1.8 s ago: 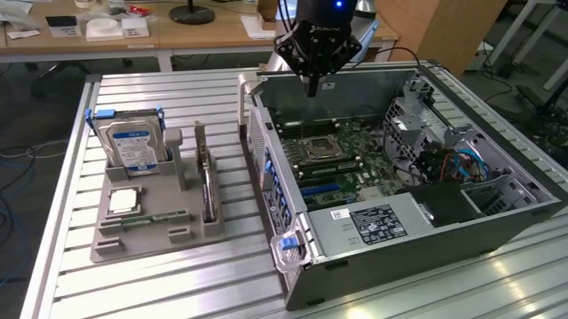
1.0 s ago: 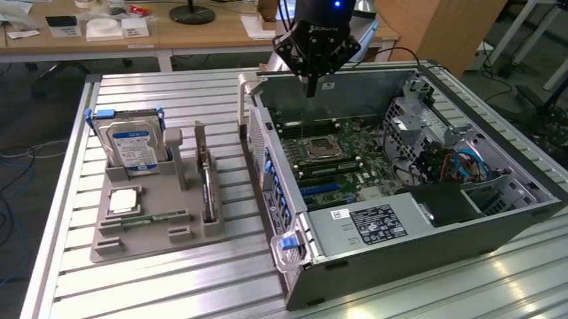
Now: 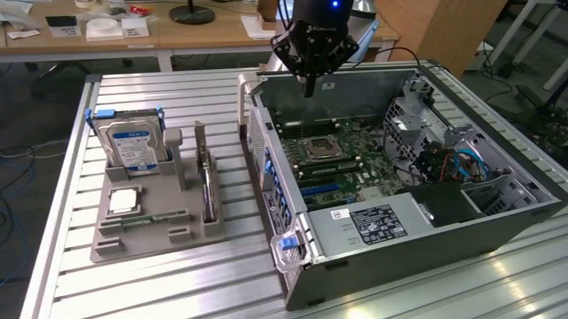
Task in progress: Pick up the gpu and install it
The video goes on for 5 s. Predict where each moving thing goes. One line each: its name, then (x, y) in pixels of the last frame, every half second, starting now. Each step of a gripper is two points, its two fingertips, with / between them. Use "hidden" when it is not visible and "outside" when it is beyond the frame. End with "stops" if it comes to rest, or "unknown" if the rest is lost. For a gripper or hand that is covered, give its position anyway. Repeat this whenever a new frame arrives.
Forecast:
gripper: (306, 93)/(306, 93) (305, 93)/(305, 93) (304, 93)/(304, 93) (303, 94)/(302, 94) (301, 94)/(301, 94) (299, 94)/(299, 94) (296, 94)/(295, 94) (292, 95)/(292, 95) (290, 95)/(289, 95) stops

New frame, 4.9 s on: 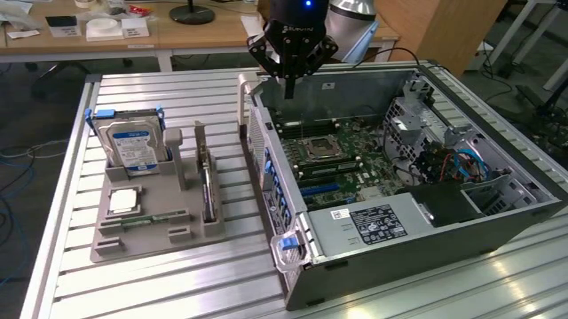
gripper: (287, 95)/(286, 95) (286, 95)/(286, 95) (285, 95)/(284, 95) (283, 95)/(283, 95) (282, 95)/(282, 95) (281, 96)/(280, 96) (279, 96)/(279, 96) (278, 96)/(278, 96) stops

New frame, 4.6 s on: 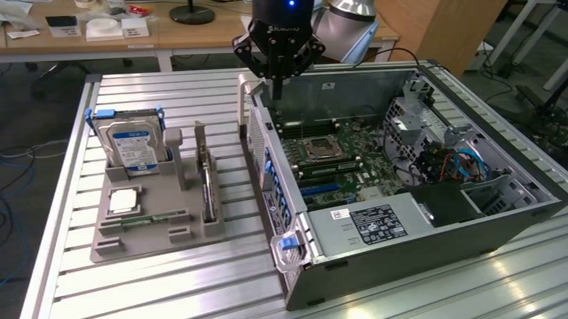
gripper: (275, 96)/(275, 96) (273, 96)/(273, 96) (271, 96)/(271, 96) (269, 97)/(269, 97) (267, 97)/(266, 97) (264, 97)/(264, 97) (262, 97)/(262, 97) (260, 97)/(260, 97) (258, 98)/(258, 98) (256, 98)/(255, 98) (253, 98)/(253, 98)

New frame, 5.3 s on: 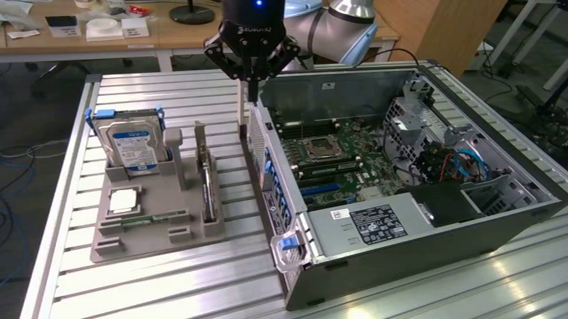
gripper: (252, 98)/(252, 98) (250, 98)/(250, 98) (248, 98)/(248, 98) (246, 99)/(245, 99) (243, 99)/(243, 99) (241, 99)/(240, 99) (238, 99)/(238, 99) (235, 100)/(235, 100) (231, 100)/(231, 100) (228, 100)/(228, 100) (224, 101)/(224, 101)

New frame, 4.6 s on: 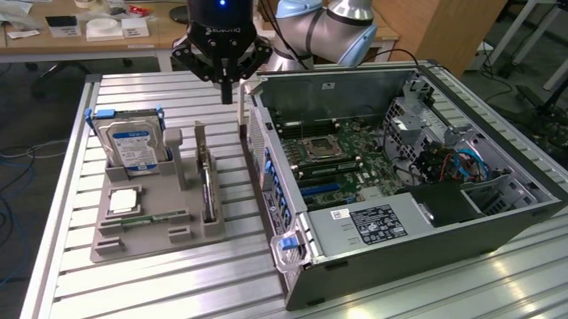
gripper: (227, 100)/(227, 100) (223, 101)/(223, 101) (219, 101)/(218, 101) (215, 102)/(214, 102) (211, 102)/(210, 102) (207, 103)/(207, 103) (204, 103)/(203, 103) stops

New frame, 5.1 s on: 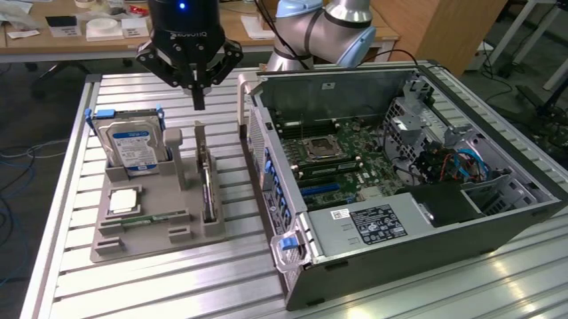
gripper: (200, 106)/(199, 106) (200, 109)/(199, 109) (199, 113)/(199, 113) (200, 117)/(199, 117) (199, 120)/(199, 120) (199, 122)/(198, 122) (198, 125)/(197, 125) stops

